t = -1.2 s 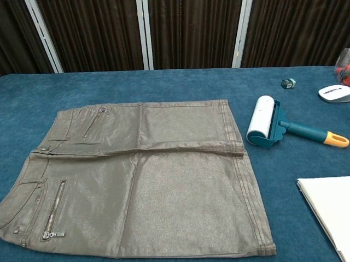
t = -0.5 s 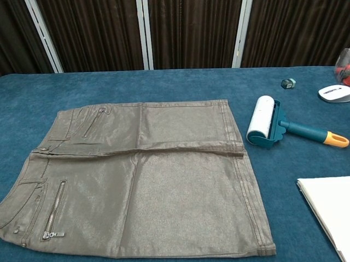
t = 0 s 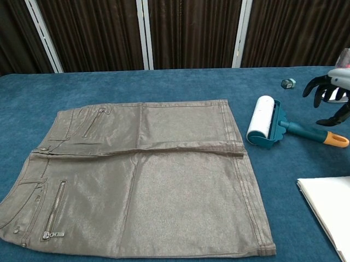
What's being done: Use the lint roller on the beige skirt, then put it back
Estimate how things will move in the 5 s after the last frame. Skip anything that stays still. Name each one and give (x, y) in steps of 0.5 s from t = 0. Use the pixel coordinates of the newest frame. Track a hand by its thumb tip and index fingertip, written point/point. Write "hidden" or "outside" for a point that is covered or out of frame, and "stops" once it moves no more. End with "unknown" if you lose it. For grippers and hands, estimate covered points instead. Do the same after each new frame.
teal lint roller with orange tip: (284, 126) (284, 126) (284, 126) (284, 123) (289, 110) (271, 104) (216, 124) (193, 154) (228, 143) (226, 140) (196, 149)
five-fingered robot hand: (317, 122)/(304, 96) (302, 134)/(289, 109) (305, 140)/(292, 119) (303, 136)/(293, 120) (309, 121)/(300, 107) (293, 111)/(281, 98) (241, 123)/(225, 113) (218, 151)/(203, 141) (252, 142)/(238, 132) (250, 137)/(235, 128) (220, 142)/(205, 134)

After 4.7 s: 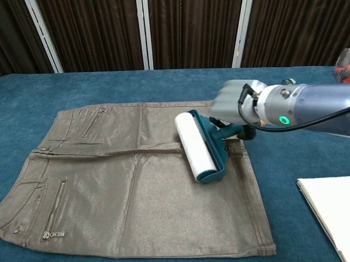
teal lint roller with orange tip: (213, 141) (185, 154) (203, 149) (219, 146) (198, 157) (176, 169) (220, 152) (265, 133) (286, 125) (289, 129) (289, 129)
five-fingered robot hand: (238, 136)/(224, 128) (207, 145)/(193, 138) (225, 139)/(211, 133) (242, 135)/(227, 129) (222, 146)/(207, 141) (202, 157)/(187, 152) (245, 142)/(230, 137) (291, 125)/(276, 119) (316, 118)/(294, 107) (337, 116)/(288, 86) (348, 82)/(325, 58)

